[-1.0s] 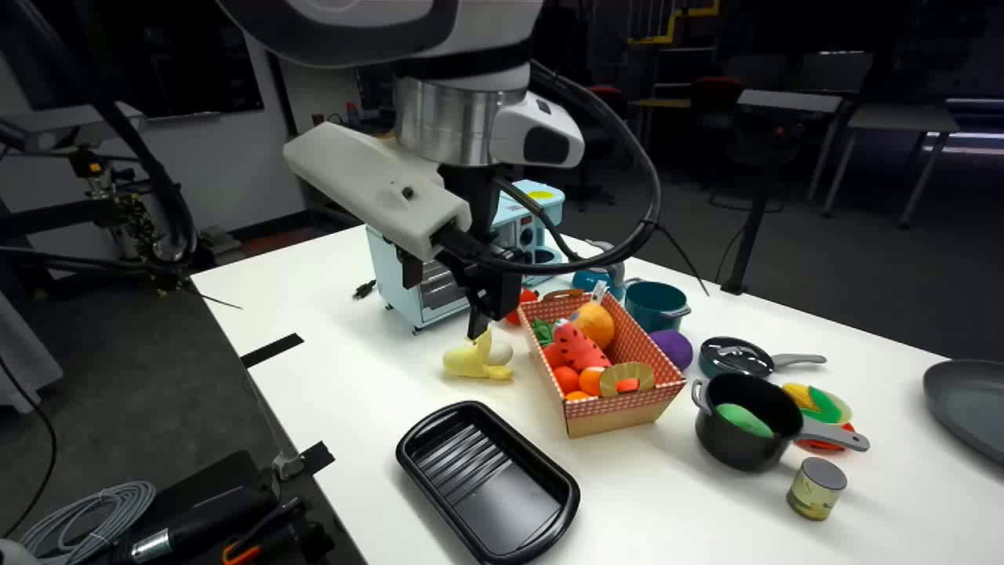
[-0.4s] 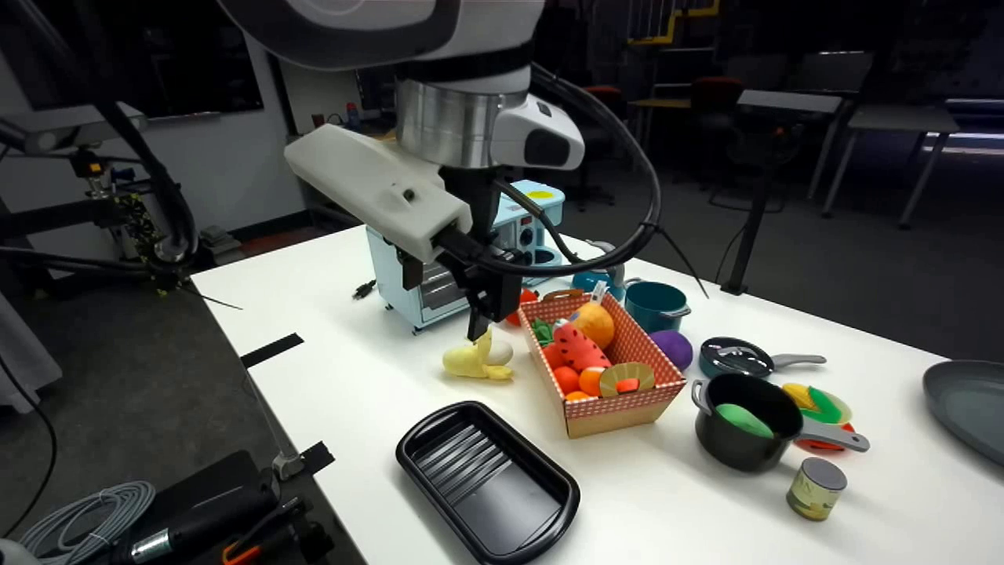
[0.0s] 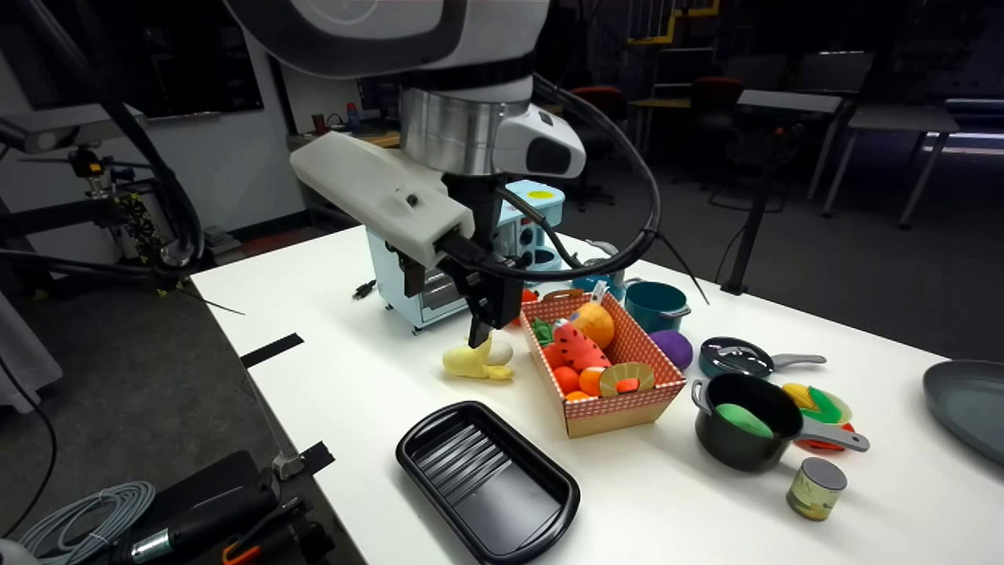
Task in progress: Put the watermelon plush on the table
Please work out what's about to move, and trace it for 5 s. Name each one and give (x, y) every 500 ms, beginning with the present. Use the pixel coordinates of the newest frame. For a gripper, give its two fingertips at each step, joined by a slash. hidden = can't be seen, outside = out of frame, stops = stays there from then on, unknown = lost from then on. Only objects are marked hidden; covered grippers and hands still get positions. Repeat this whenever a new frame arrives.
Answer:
watermelon slice plush: (580, 348) (580, 348) (580, 348) (580, 348) (580, 349) (580, 349) (580, 350) (618, 348) (656, 346) (689, 349) (649, 428)
robot gripper: (475, 345)/(413, 295) (534, 332)/(476, 291) (577, 336)/(532, 300) (579, 334)/(549, 300) (574, 339)/(554, 311) (569, 344)/(557, 324) (563, 348)/(560, 336) (598, 345)/(592, 332) (633, 342)/(623, 328) (663, 344)/(650, 330) (626, 421)/(615, 402)

